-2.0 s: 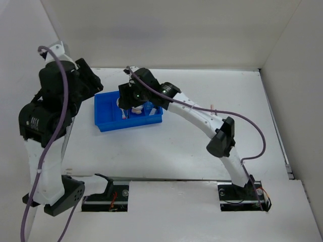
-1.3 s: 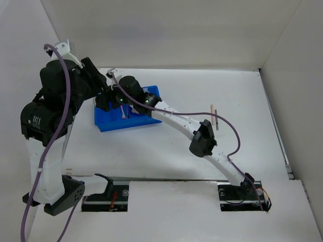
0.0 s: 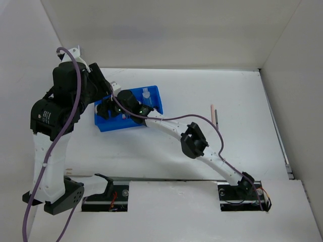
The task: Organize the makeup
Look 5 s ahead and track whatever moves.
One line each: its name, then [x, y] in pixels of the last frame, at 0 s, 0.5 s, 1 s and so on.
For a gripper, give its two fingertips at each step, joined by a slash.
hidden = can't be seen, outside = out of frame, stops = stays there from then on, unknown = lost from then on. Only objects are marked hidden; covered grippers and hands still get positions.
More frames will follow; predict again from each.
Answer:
round black compact: [101, 109] [106, 119] stops
peach makeup stick: [213, 115] [213, 115] [213, 115] [213, 115] [212, 115] [212, 114] [212, 114] [212, 114] [209, 112] [155, 88] [125, 100]
robot's right gripper: [97, 114]/[105, 109] [98, 113]/[108, 107] [136, 94]/[150, 90] [211, 108]/[217, 110] [212, 117]/[217, 119] [210, 115]/[219, 118] [209, 109]/[215, 111] [209, 115]/[214, 116] [209, 114]/[210, 114] [159, 90]/[161, 89] [125, 102]/[126, 101]

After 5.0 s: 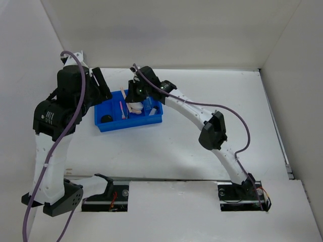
peach makeup stick: [126, 100] [118, 100] [119, 112] stops
thin gray makeup pencil: [214, 119] [214, 119] [214, 119] [214, 119] [214, 119] [212, 118] [195, 109] [152, 93] [124, 102] [122, 110] [125, 111]
robot's left gripper: [93, 92]/[108, 88] [92, 94]/[107, 90] [91, 96]/[106, 91] [92, 97]/[107, 93] [95, 95]/[110, 91] [96, 94]/[111, 90] [94, 94]/[109, 90] [92, 95]/[107, 91] [89, 97]/[104, 93] [90, 98]/[105, 94] [87, 100]/[111, 93]
robot's right gripper: [125, 101]/[126, 101] [116, 101]/[119, 101] [126, 94]/[132, 94] [210, 104]/[219, 109] [213, 118]/[218, 121] [211, 118]/[214, 119] [208, 117]/[209, 117] [139, 85]/[140, 85] [119, 100]/[120, 100] [113, 101]/[124, 101] [177, 81]/[194, 85]

